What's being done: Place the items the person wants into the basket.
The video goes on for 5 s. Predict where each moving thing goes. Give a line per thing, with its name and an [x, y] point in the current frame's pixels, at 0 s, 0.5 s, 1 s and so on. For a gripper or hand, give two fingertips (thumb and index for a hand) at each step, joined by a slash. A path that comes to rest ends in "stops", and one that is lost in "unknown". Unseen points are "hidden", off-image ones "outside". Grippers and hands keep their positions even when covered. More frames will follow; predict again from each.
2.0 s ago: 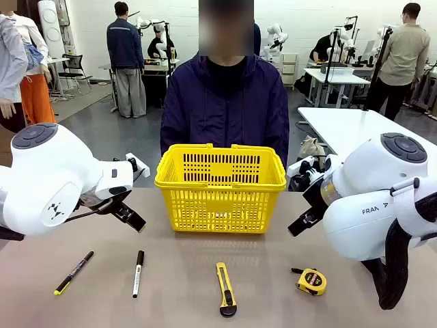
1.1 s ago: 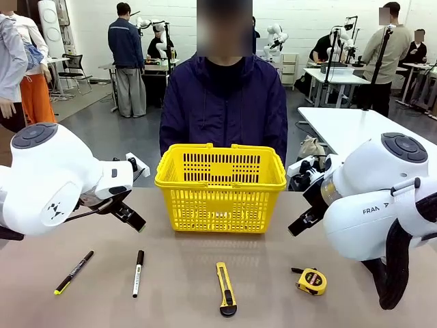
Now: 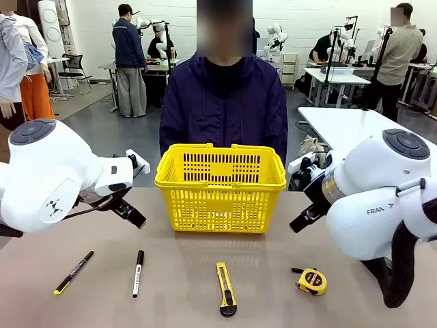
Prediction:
robot's left gripper: [141, 224]/[119, 208] [117, 165]/[93, 141] [107, 134]/[84, 106] [107, 134]/[84, 107] [92, 113]/[81, 104] [9, 107]/[4, 106] outside outside stops
robot's right gripper: [315, 211]/[292, 226] [344, 161]/[316, 182] [374, 116]/[342, 143] [374, 119]/[342, 146] [384, 114]/[362, 128] outside outside outside stops

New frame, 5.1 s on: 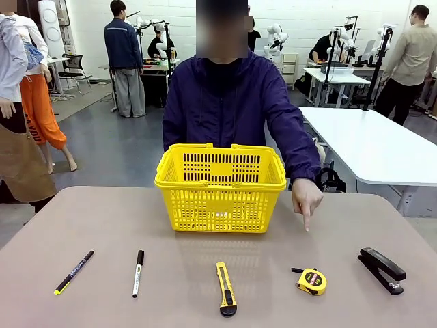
robot's right gripper: outside [434, 187]/[412, 188] [383, 225]/[355, 236] [380, 224]/[352, 238] [382, 224]/[353, 237] [357, 233]/[338, 253] [318, 244]/[306, 266] [313, 257]/[305, 281] [312, 265]/[305, 290] [315, 269]/[308, 294] [318, 270]/[311, 295]

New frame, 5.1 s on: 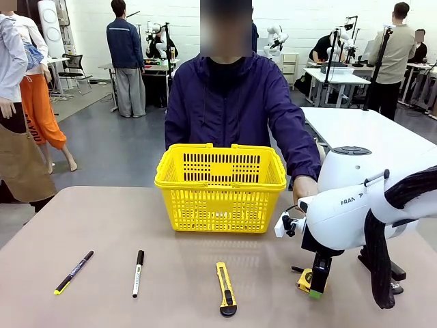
yellow tape measure: [311, 281] [311, 280] [311, 277] [305, 232] [298, 186] [292, 141] [268, 143] [244, 146] [244, 150] [241, 179] [239, 194]
robot's right gripper: [318, 270]/[312, 295] [318, 274]/[313, 293] [318, 275]/[313, 292] [337, 257]/[327, 273] [364, 185]/[340, 194] [308, 145]/[284, 147] [265, 142]/[244, 143] [253, 150]/[234, 151] [254, 153]/[234, 154] [248, 182]/[231, 185] [248, 190]/[229, 194]

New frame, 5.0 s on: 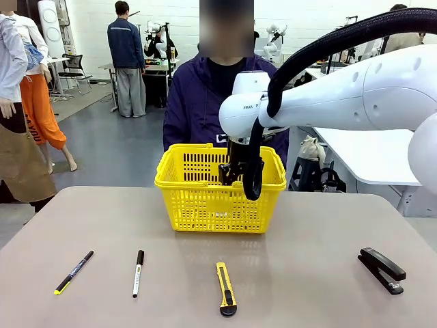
yellow tape measure: [239, 194] [239, 203] [238, 211] [238, 220] stops
robot's right gripper: [248, 190]/[229, 194] [250, 189]/[225, 194] [250, 183]/[226, 188] [276, 148]/[247, 153] [372, 183]/[335, 190] [397, 208]/[362, 213] [395, 206]/[360, 212] [395, 206]/[360, 212] [395, 206]/[360, 212] [394, 202]/[362, 207] [426, 157]/[422, 153]

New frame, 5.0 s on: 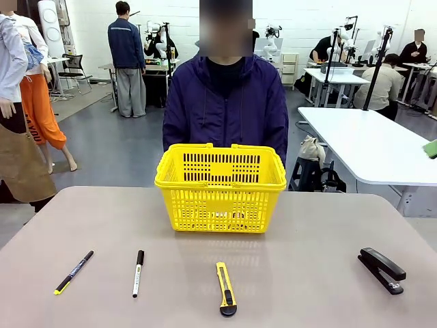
hand on the right: outside outside outside outside [303, 149]/[316, 154] [324, 206]/[347, 221] [320, 204]/[344, 217] [319, 201]/[344, 214] [318, 203]/[342, 216] [319, 204]/[342, 218] [321, 205]/[343, 221]
robot's right gripper: [426, 157]/[422, 153] outside outside outside outside outside outside [436, 129]/outside [434, 172]/[419, 181] [419, 204]/[395, 207] [402, 204]/[376, 207]

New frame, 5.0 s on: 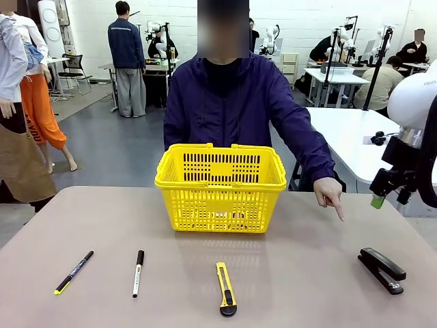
black stapler: [382, 271] [382, 271] [382, 271] [382, 271] [382, 271] [382, 271] [382, 271] [382, 271] [382, 271] [385, 258] [388, 241]
hand on the right: [321, 205]/[343, 221] [322, 204]/[344, 219] [323, 203]/[346, 217] [323, 203]/[346, 217] [323, 203]/[346, 218] [324, 203]/[347, 219] [324, 204]/[348, 218] [324, 203]/[348, 217] [317, 195]/[337, 196] outside outside
robot's right gripper: [402, 204]/[376, 207] [402, 204]/[377, 208] [402, 205]/[376, 208] [386, 227]/[357, 235] [382, 239]/[354, 248] [390, 244]/[362, 253] [395, 254]/[367, 263] [395, 257]/[367, 265] [383, 266]/[378, 268] [382, 267]/[379, 268] [388, 243]/[379, 246]

